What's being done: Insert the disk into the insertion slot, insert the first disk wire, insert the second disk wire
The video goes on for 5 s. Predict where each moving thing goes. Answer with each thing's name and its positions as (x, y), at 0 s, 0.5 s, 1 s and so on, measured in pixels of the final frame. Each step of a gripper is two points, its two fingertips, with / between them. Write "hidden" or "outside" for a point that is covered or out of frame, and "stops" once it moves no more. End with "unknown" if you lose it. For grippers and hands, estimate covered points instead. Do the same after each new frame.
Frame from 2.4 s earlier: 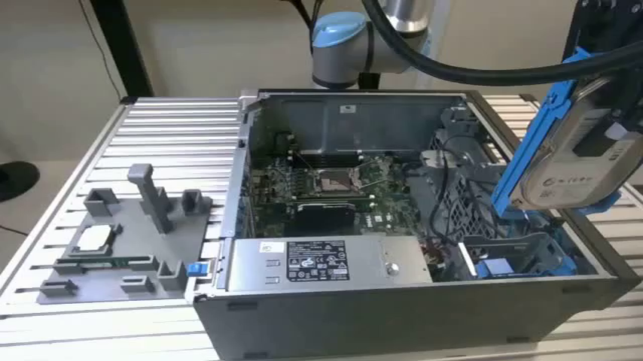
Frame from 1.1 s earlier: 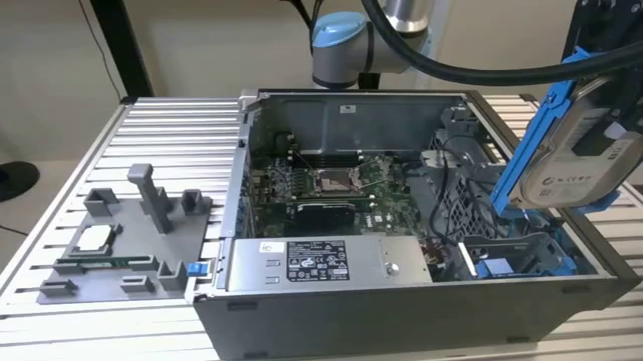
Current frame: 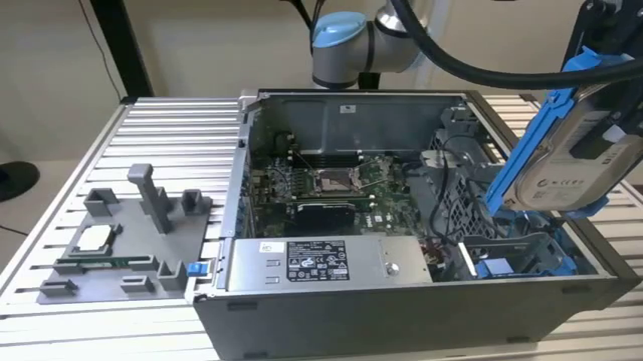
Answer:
hard disk in blue caddy: (574, 140) (577, 142) (579, 143) (577, 146) (575, 148) (574, 150) (573, 151) (569, 156) (563, 163) (559, 169) (558, 169)
gripper: (572, 144)/(572, 144) (579, 146)/(579, 146) (579, 146)/(579, 146) (578, 148)/(578, 148) (575, 151)/(575, 151) (575, 152)/(575, 152) (574, 152)/(574, 152) (571, 157)/(571, 157) (565, 165)/(565, 165) (561, 170)/(561, 170) (560, 171)/(560, 171)

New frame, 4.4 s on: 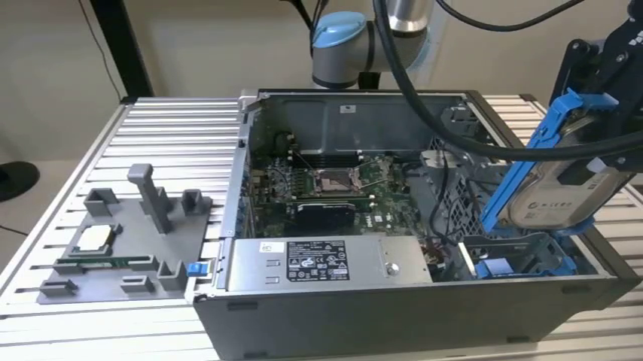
hard disk in blue caddy: (559, 168) (558, 169) (558, 170) (558, 170) (557, 170) (555, 172) (553, 175) (551, 177) stops
gripper: (561, 170)/(561, 170) (560, 171)/(560, 171) (560, 172)/(560, 172) (560, 172)/(560, 172) (559, 172)/(559, 172) (559, 173)/(559, 173) (556, 178)/(556, 178) (553, 181)/(553, 181) stops

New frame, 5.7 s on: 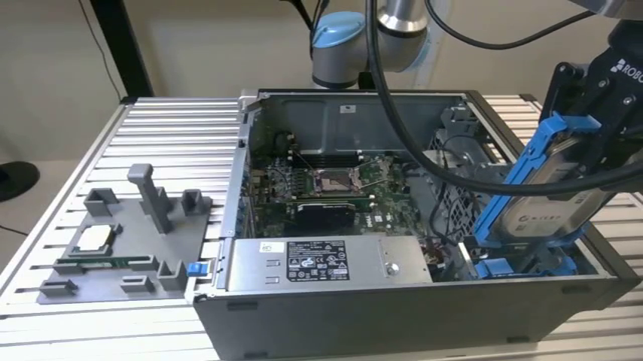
hard disk in blue caddy: (548, 183) (546, 183) (545, 183) (544, 183) (542, 187) (540, 190) (538, 193) (537, 194) stops
gripper: (550, 185)/(550, 185) (549, 185)/(549, 185) (548, 184)/(548, 184) (546, 185)/(546, 185) (543, 189)/(543, 189) (541, 193)/(541, 193) (540, 195)/(540, 195) stops

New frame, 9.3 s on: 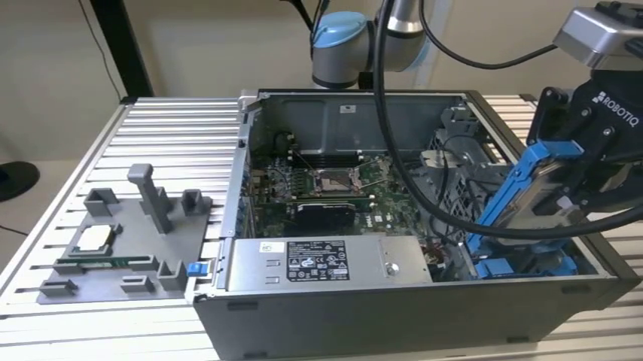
hard disk in blue caddy: (535, 202) (534, 205) (533, 208) (530, 213) (525, 218) (521, 223) (517, 228) stops
gripper: (536, 200)/(536, 200) (536, 202)/(536, 202) (535, 205)/(535, 205) (531, 211)/(531, 211) (527, 216)/(527, 216) (523, 221)/(523, 221) (521, 224)/(521, 224) stops

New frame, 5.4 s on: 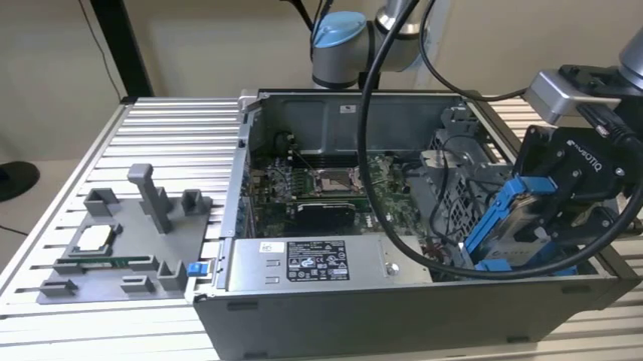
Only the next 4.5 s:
hard disk in blue caddy: (515, 231) (513, 239) (510, 248) (508, 255) stops
gripper: (519, 226)/(519, 226) (509, 190)/(547, 254) (509, 190)/(547, 254) (509, 190)/(547, 254) (510, 188)/(548, 253) (515, 181)/(555, 245) (518, 175)/(560, 240) (523, 173)/(566, 237) (519, 169)/(561, 230) (522, 159)/(565, 221)

